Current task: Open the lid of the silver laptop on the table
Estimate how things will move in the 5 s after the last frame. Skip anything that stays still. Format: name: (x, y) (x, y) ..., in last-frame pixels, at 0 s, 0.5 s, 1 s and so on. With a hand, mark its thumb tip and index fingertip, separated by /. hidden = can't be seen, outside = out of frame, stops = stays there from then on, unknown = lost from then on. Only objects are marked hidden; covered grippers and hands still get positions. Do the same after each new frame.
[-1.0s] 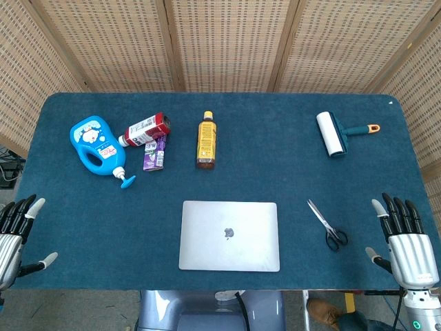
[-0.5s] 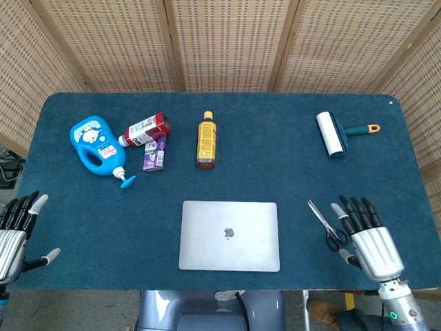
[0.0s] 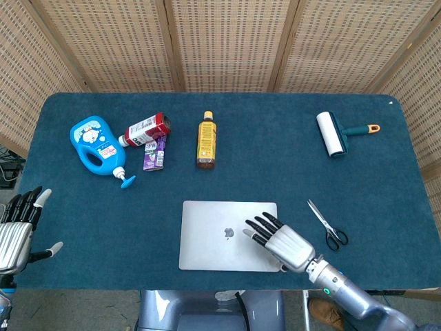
silver laptop: (229, 236) (229, 236) (229, 236) (229, 236) (229, 236) (228, 221) (230, 205) (234, 199) stops
left robot hand: (62, 243)/(50, 190) (61, 242)/(50, 189) (61, 241)/(50, 188) (60, 241)/(48, 188) (60, 241)/(48, 188) (61, 240)/(50, 188) (74, 233)/(74, 188) (105, 220)/(123, 196) (147, 226)/(166, 217) (173, 226)/(188, 220) (182, 228)/(198, 223)
right robot hand: (280, 268)/(244, 231) (247, 278)/(211, 248) (234, 278)/(202, 254) (228, 273)/(200, 250) (226, 271)/(198, 249) (222, 252)/(199, 238) (225, 224)/(205, 212) (237, 204)/(213, 184) (238, 200)/(214, 176) (236, 197)/(213, 172) (236, 189)/(214, 165)

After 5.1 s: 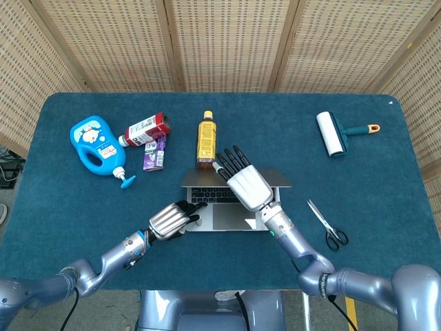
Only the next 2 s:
silver laptop: (235, 199) (238, 192) (236, 183) stops
left robot hand: (184, 228)/(200, 223) (184, 227)/(198, 223) (184, 226)/(198, 222) (181, 225)/(196, 221) (166, 212)/(185, 203)
right robot hand: (236, 187)/(214, 163) (253, 159)/(234, 135) (268, 140)/(256, 115) (264, 141)/(251, 117) (275, 155)/(263, 121)

